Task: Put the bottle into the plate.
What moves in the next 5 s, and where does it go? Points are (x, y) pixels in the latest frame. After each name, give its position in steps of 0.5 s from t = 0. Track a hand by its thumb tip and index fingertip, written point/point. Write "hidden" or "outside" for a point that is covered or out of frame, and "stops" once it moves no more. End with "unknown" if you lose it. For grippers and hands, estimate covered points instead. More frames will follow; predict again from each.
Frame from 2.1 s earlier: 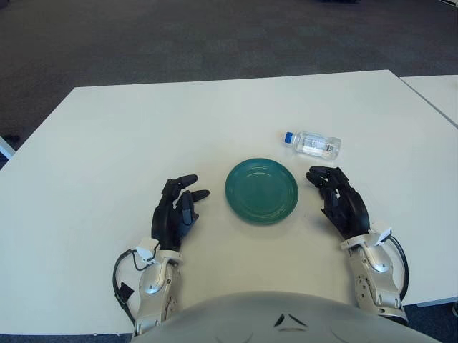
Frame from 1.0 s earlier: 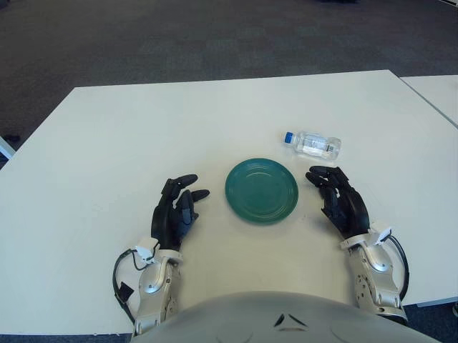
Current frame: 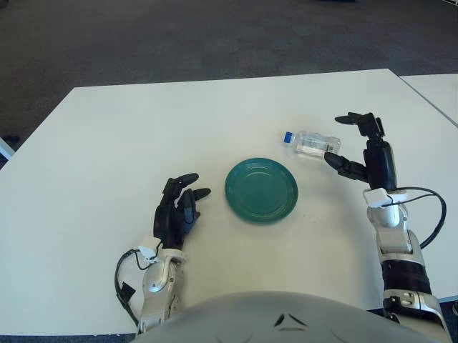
left robot hand: (188, 189)/(198, 176) (192, 188)/(202, 174) (196, 188)/(206, 174) (199, 188)/(209, 174) (198, 191)/(209, 176) (196, 192)/(208, 177) (193, 194)/(204, 179) (190, 196)/(202, 181) stops
right robot hand: (326, 156)/(336, 119) (301, 139)/(305, 98) (281, 132)/(273, 92) (280, 129)/(270, 92) (289, 131)/(281, 96) (302, 130)/(297, 95) (306, 135)/(300, 99) (303, 144)/(295, 107) (301, 152)/(292, 114) (301, 158)/(292, 119) (303, 162)/(294, 123)

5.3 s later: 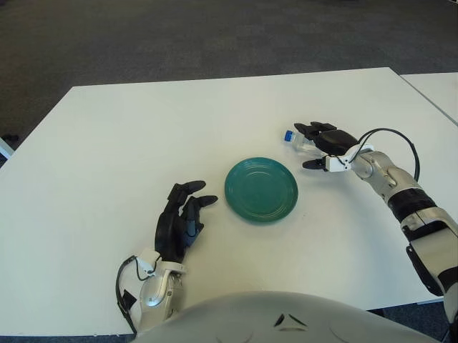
clear bottle with blue cap: (314, 144) (314, 143) (313, 143) (315, 146) (317, 149) (317, 149) (315, 148) (313, 148) (304, 145) (290, 140) (286, 144)
right robot hand: (303, 165)/(295, 125) (302, 164)/(295, 124) (302, 164)/(294, 124) (299, 165)/(295, 134) (296, 168)/(298, 147) (297, 169)/(299, 151) (298, 167)/(298, 149) (298, 166)/(296, 148) (297, 163)/(295, 144) (298, 156)/(297, 138) (298, 152)/(299, 136)

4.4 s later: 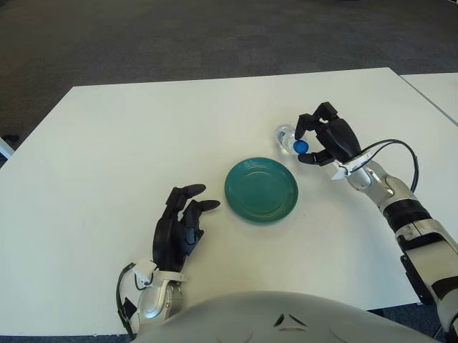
clear bottle with blue cap: (291, 139) (286, 141) (288, 153) (298, 154) stops
green plate: (261, 191) (261, 191) (259, 191) (250, 199) (256, 199) (262, 198) stops
left robot hand: (194, 201)/(205, 186) (195, 201)/(207, 187) (197, 201)/(209, 187) (198, 201)/(210, 188) (198, 201)/(210, 187) (198, 200)/(209, 186) (198, 199)/(209, 186) (196, 200)/(207, 186) (194, 201)/(205, 187) (198, 201)/(209, 187) (205, 203)/(216, 188)
right robot hand: (298, 157)/(297, 139) (298, 153)/(297, 134) (298, 150)/(305, 140) (297, 153)/(308, 147) (296, 156)/(307, 150) (295, 157)/(303, 148) (300, 161)/(296, 135) (306, 166)/(292, 128) (309, 170)/(291, 127) (313, 173)/(292, 130) (318, 178)/(294, 136)

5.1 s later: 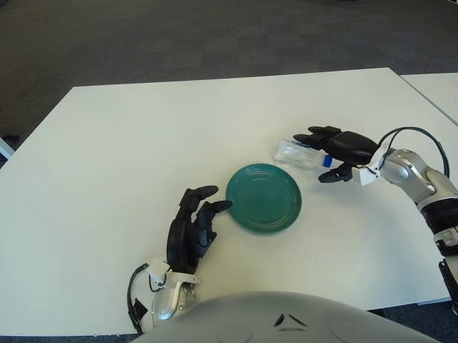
clear bottle with blue cap: (301, 156) (300, 154) (302, 154) (301, 153) (301, 152) (301, 152) (301, 153) (302, 154) (305, 155) (309, 156) (312, 156)
left robot hand: (207, 203)/(218, 189) (213, 204)/(225, 191) (220, 207)/(233, 195) (221, 208)/(235, 195) (225, 209)/(240, 197) (223, 210)/(238, 198) (223, 209)/(238, 197) (220, 210)/(235, 199) (218, 211)/(233, 199) (216, 211)/(230, 199) (214, 212)/(228, 199)
right robot hand: (319, 179)/(294, 137) (314, 170)/(291, 131) (301, 160)/(283, 125) (299, 163)/(283, 129) (293, 162)/(276, 127) (290, 167)/(270, 131) (290, 172)/(271, 134) (289, 174)/(271, 139) (288, 176)/(276, 147) (287, 179)/(280, 155) (286, 182)/(284, 163)

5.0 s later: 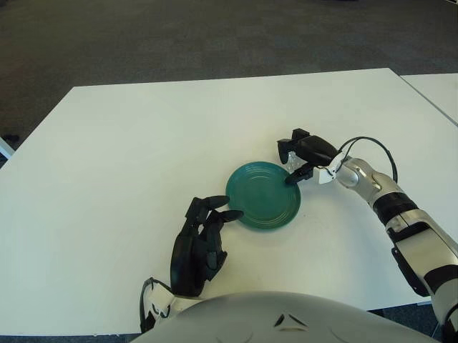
left robot hand: (214, 212)/(228, 199) (213, 213)/(228, 200) (212, 214)/(226, 202) (210, 215)/(224, 203) (209, 216)/(223, 204) (208, 215)/(222, 203) (208, 215)/(222, 202) (204, 215)/(219, 202) (202, 216)/(217, 203) stops
right robot hand: (286, 182)/(284, 163) (284, 180)/(284, 164) (282, 178)/(285, 164) (280, 175)/(288, 165) (278, 174)/(289, 166) (280, 175)/(285, 165) (291, 171)/(282, 145) (300, 167)/(286, 130) (306, 163)/(293, 124) (312, 159)/(299, 120) (315, 161)/(303, 121)

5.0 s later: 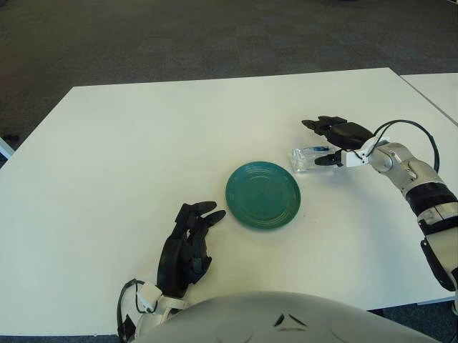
clear bottle with blue cap: (318, 158) (318, 157) (318, 158) (318, 159) (318, 159) (316, 158) (310, 158) (308, 157) (307, 156) (308, 156) (313, 149)
left robot hand: (200, 218)/(215, 204) (201, 217)/(218, 204) (205, 217)/(223, 204) (211, 217)/(227, 205) (214, 217)/(230, 205) (214, 219)/(229, 206) (210, 220)/(226, 207) (208, 221)/(222, 208) (207, 223)/(220, 209) stops
right robot hand: (315, 161)/(303, 121) (313, 169)/(298, 129) (313, 176)/(298, 136) (311, 178)/(297, 136) (310, 178)/(295, 136) (306, 178)/(293, 141) (299, 177)/(293, 150) (298, 178)/(292, 151) (298, 178)/(291, 152) (300, 177)/(292, 151) (307, 169)/(298, 142)

